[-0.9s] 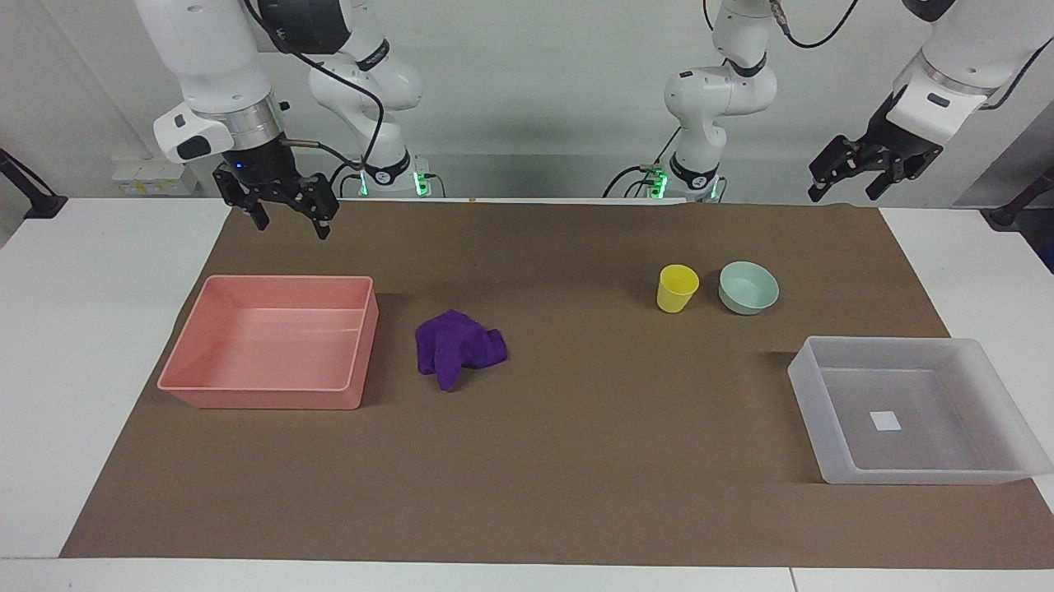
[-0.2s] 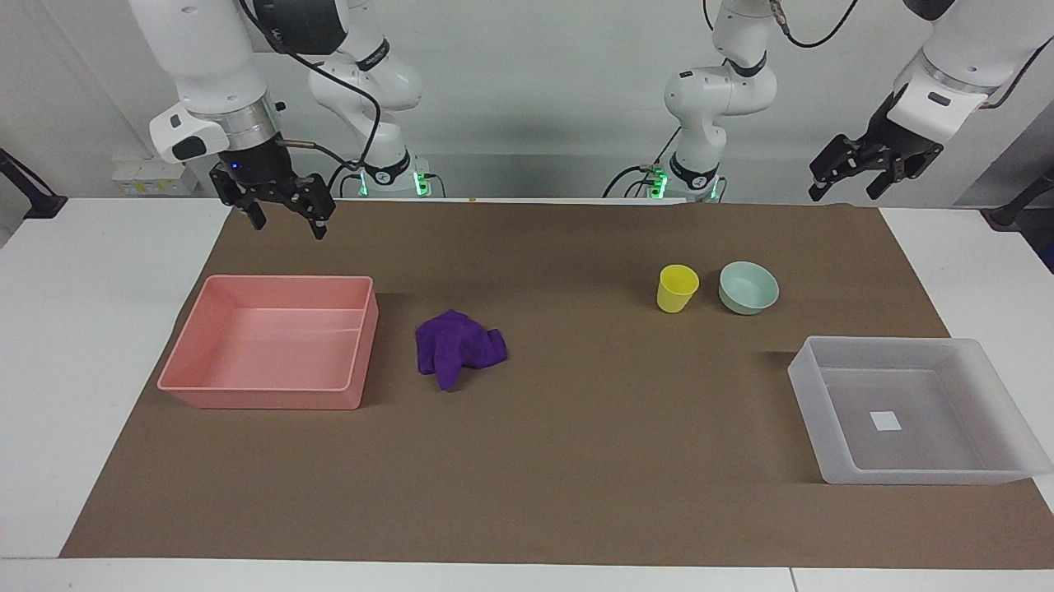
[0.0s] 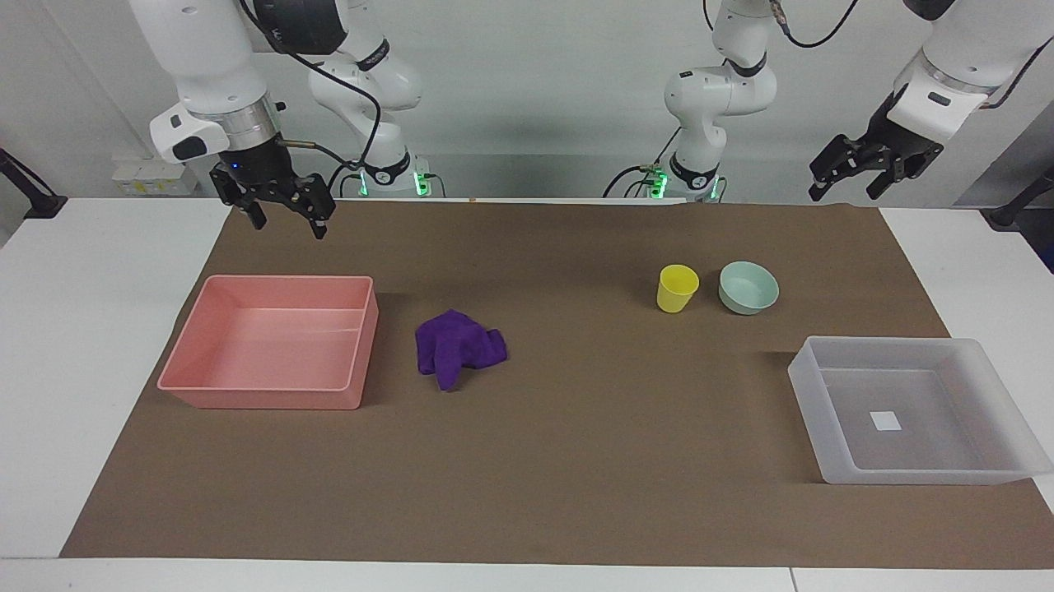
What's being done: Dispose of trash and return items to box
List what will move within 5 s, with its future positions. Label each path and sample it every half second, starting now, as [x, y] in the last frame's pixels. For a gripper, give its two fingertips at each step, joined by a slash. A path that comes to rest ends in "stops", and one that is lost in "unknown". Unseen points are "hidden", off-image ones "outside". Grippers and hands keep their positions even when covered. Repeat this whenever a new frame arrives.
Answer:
purple cloth: [458, 347] [458, 347] [458, 347] [458, 347] [458, 348] [457, 351] [450, 350] [407, 330] [339, 307] [309, 305] [298, 303]
pale green bowl: [748, 288] [748, 288] [748, 288] [748, 288] [748, 288] [748, 288] [763, 281] [828, 276] [899, 309] [907, 369] [882, 402]
robot's left gripper: [818, 196]/[871, 193] [815, 196]/[868, 193] [812, 196]/[865, 193] [804, 230]/[850, 224] [783, 275]/[823, 276] [758, 290]/[787, 292] [773, 289]/[774, 289] [862, 258]/[863, 258] [939, 341]/[940, 341] [907, 398]/[909, 398] [907, 397]/[938, 393]
robot's right gripper: [264, 223]/[320, 233] [263, 228]/[320, 237] [288, 269]/[344, 276] [361, 330]/[415, 330] [418, 357]/[467, 352] [441, 368]/[477, 362] [448, 359]/[451, 359] [385, 326]/[388, 326] [283, 296]/[286, 296] [251, 294]/[254, 295] [265, 296]/[267, 296]

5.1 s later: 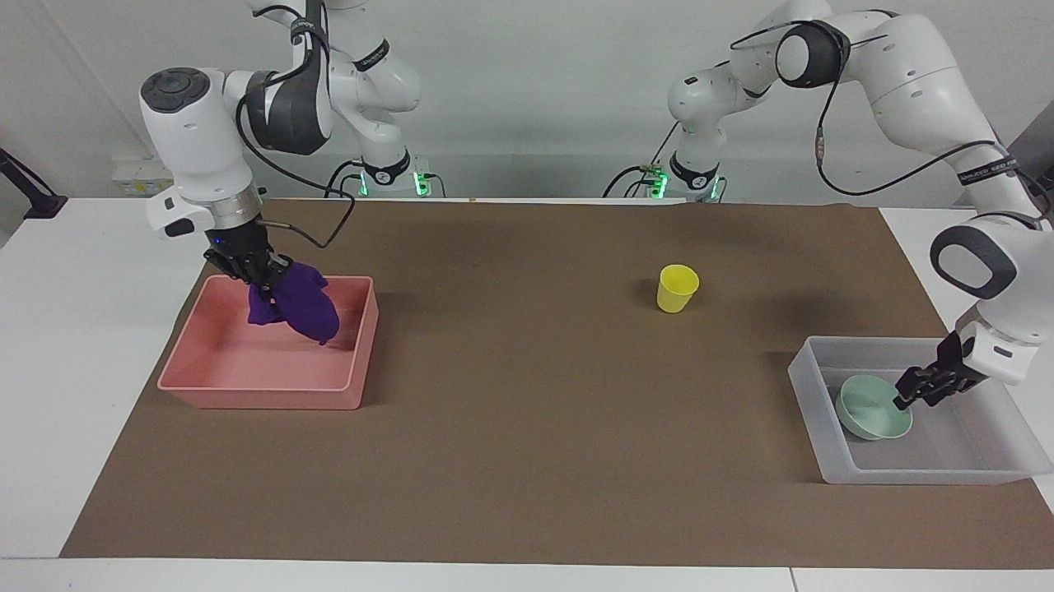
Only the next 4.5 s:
purple cloth: [296, 303] [313, 338] stops
yellow cup: [677, 288] [677, 288] [677, 288] [676, 286] [727, 284] [843, 295] [898, 339] [883, 392] [873, 398] [873, 398]
robot's left gripper: [903, 380]/[941, 376] [790, 288]/[834, 287] [691, 276]/[731, 278] [670, 283]/[689, 282] [715, 283]/[716, 283] [892, 290]/[893, 289] [916, 373]/[917, 372] [889, 388]/[898, 386] [892, 355]/[936, 349] [829, 284]/[885, 280]
robot's right gripper: [270, 298]/[273, 299] [265, 290]/[298, 296] [252, 238]/[308, 247] [260, 223]/[317, 231] stops

